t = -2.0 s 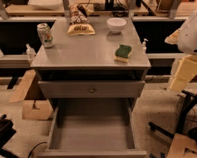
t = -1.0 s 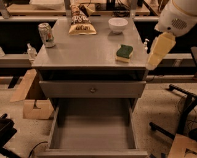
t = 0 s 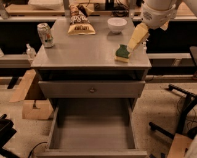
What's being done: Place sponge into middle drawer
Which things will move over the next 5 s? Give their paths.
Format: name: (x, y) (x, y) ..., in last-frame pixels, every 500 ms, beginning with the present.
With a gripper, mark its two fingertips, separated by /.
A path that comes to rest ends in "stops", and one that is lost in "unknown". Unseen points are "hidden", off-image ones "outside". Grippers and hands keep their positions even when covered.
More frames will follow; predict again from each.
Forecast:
green and yellow sponge: (123, 53) (123, 53) (123, 53) (123, 53) (123, 53) (124, 53) (125, 53) (126, 54) (128, 54) (131, 52) (135, 50)
robot gripper: (129, 50)/(165, 29) (126, 48)/(163, 31) (117, 43)/(156, 36) (116, 44)/(153, 43) (114, 46)/(150, 51) (114, 49)/(146, 57) (116, 54)/(139, 59) (118, 54)/(138, 58) (120, 54)/(137, 57) (123, 53)/(140, 55) (125, 52)/(144, 54)

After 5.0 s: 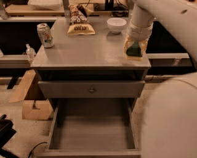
green and yellow sponge: (135, 50) (142, 57) (140, 73) (133, 77) (115, 92) (107, 102) (99, 113) (96, 113) (84, 114) (80, 116) (80, 120)
robot gripper: (125, 52)/(144, 54) (131, 59)/(151, 60) (131, 75)/(148, 73) (124, 80)/(140, 78) (107, 96)/(120, 93) (100, 107)/(112, 103) (93, 118)/(104, 113) (89, 118)/(100, 113) (78, 118)/(87, 114) (75, 120)/(83, 116) (75, 123)/(83, 119)

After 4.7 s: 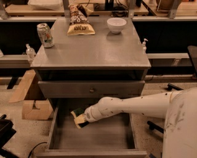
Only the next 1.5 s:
green and yellow sponge: (80, 118) (80, 121) (81, 123) (81, 124)
robot gripper: (75, 122)/(83, 117) (75, 124)/(83, 120) (74, 125)/(85, 120) (73, 126)/(86, 118)

